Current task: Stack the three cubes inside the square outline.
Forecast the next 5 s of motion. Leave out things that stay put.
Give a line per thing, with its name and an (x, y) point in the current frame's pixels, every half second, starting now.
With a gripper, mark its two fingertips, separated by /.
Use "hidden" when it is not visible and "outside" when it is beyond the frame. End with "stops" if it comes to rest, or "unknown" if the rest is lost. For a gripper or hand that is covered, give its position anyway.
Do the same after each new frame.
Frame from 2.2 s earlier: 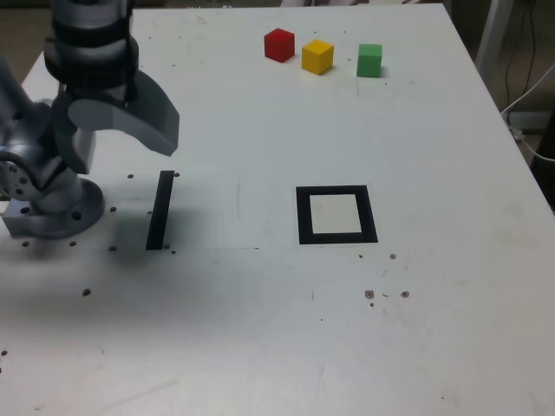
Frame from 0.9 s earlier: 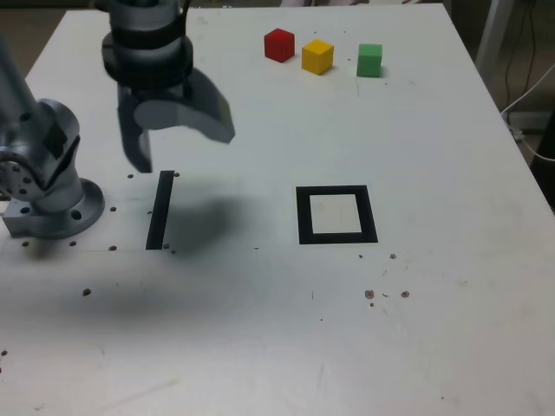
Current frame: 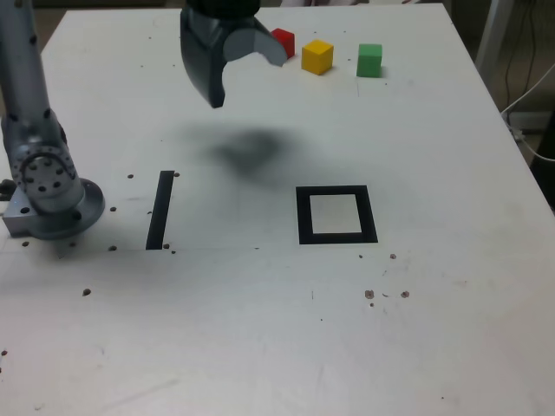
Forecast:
red cube: (279, 45) (279, 45) (279, 45) (279, 45) (279, 45) (279, 45) (279, 45) (277, 47) (281, 37) (290, 55) (301, 96)
gripper: (270, 83)/(212, 98) (277, 59)/(230, 70) (288, 41)/(246, 52) (294, 30)/(258, 41) (299, 42)/(264, 53) (297, 53)/(270, 63) (282, 59)/(271, 63) (282, 59)/(271, 63) (288, 40)/(275, 44) (290, 54)/(272, 54) (307, 105)/(286, 104)

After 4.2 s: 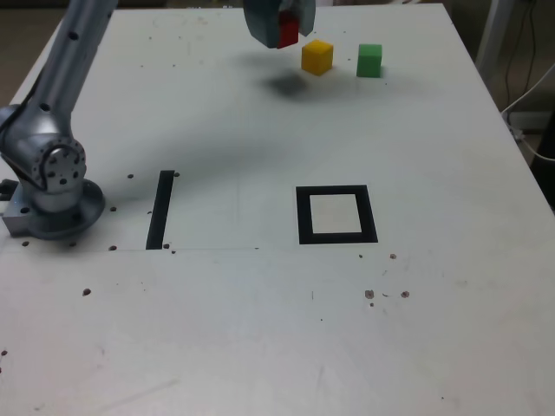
red cube: (284, 31) (294, 72) (305, 112) (319, 152) (328, 178) (331, 191) (332, 200) stops
gripper: (289, 43)/(274, 45) (294, 75)/(275, 74) (312, 131)/(291, 130) (330, 171)/(307, 169) (336, 197)/(313, 195) (337, 210)/(315, 208) (339, 218)/(317, 215) (384, 220)/(312, 212) (357, 176)/(287, 174) (336, 86)/(274, 90) (336, 48)/(285, 55)

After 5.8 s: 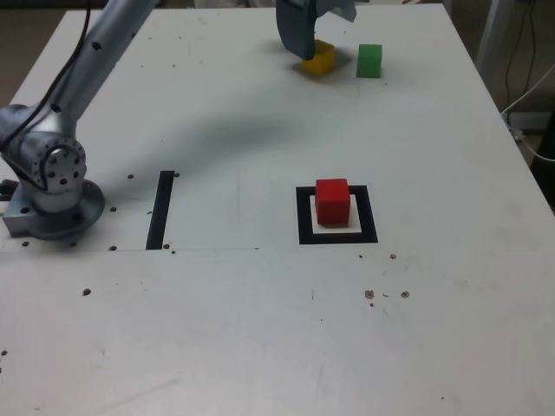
yellow cube: (317, 57) (318, 58) (318, 58) (320, 59) (326, 55) (325, 83) (323, 120) (327, 144) (332, 168) (334, 177) (334, 180)
gripper: (344, 41)/(304, 54) (340, 58)/(308, 68) (322, 70)/(310, 74) (323, 70)/(311, 73) (329, 63)/(314, 65) (330, 89)/(311, 89) (332, 135)/(310, 134) (338, 168)/(315, 166) (343, 183)/(320, 182) (345, 193)/(322, 191) (389, 196)/(315, 192)

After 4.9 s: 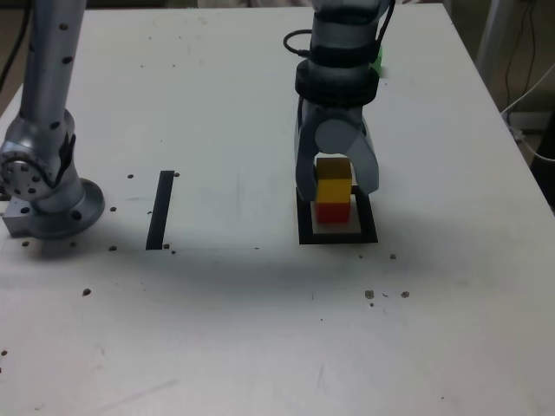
green cube: (369, 61) (369, 61) (369, 61) (369, 61) (369, 61) (369, 61) (369, 61) (369, 61) (364, 57) (354, 53) (331, 54)
gripper: (388, 196)/(315, 191) (376, 166)/(302, 165) (366, 69)/(303, 78) (394, 50)/(333, 56) (397, 46)/(338, 48) (407, 52)/(350, 53) (401, 73)/(359, 73) (375, 71)/(359, 71) (372, 72)/(357, 71) (367, 61)/(351, 60) (347, 72)/(328, 71)

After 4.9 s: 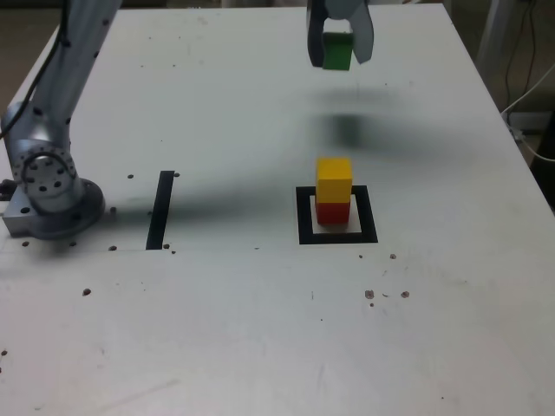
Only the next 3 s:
green cube: (337, 51) (305, 63) (322, 112) (334, 128) (336, 145) (335, 153) (335, 154)
gripper: (349, 65)/(330, 64) (321, 81)/(298, 81) (339, 130)/(314, 129) (351, 145)/(328, 144) (350, 163)/(327, 162) (400, 177)/(317, 173) (390, 135)/(306, 139)

